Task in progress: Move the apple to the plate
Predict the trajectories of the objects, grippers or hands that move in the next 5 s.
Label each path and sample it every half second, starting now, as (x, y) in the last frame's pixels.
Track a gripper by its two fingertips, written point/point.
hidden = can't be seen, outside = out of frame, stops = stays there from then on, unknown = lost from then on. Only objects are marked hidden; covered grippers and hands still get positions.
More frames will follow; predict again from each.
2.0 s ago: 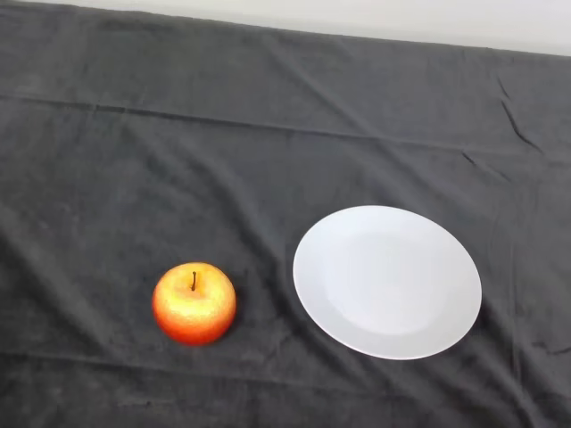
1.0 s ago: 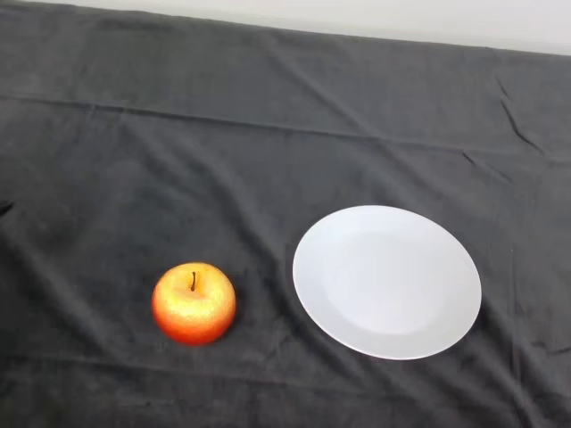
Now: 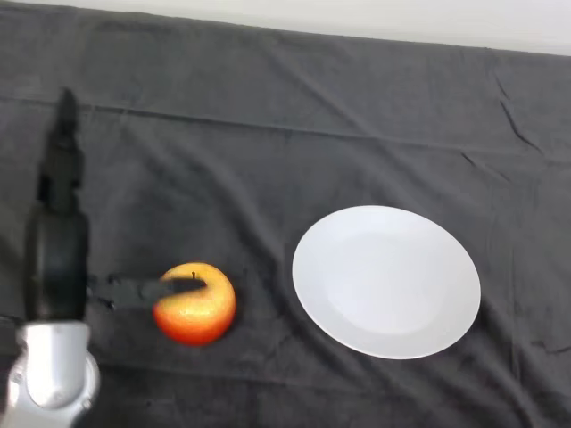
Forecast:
red and yellow apple: (194, 304) (194, 304) (194, 304) (192, 292) (187, 286) (194, 252) (246, 215) (299, 214) (356, 244) (366, 263) (366, 263)
black robot gripper: (205, 284)/(67, 89) (225, 339)/(143, 141) (227, 375)/(165, 186) (223, 334)/(221, 246) (220, 326)/(219, 242) (223, 292)/(224, 208) (274, 259)/(278, 170) (319, 259)/(335, 174) (372, 291)/(399, 208) (378, 312)/(408, 204) (361, 327)/(379, 144)

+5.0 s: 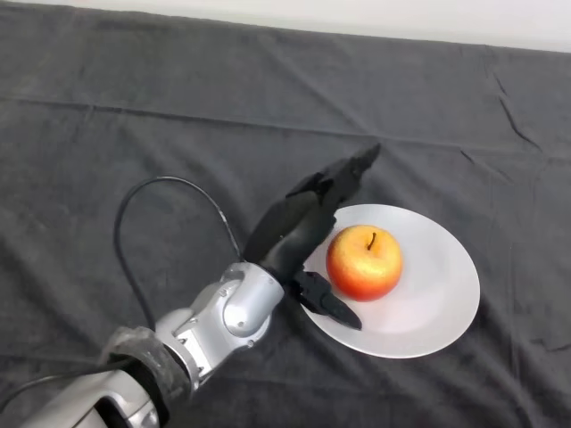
black robot gripper: (361, 327)/(379, 144) (319, 269)/(303, 86) (230, 192)/(134, 0) (103, 178)/(0, 0) outside outside outside outside outside outside outside

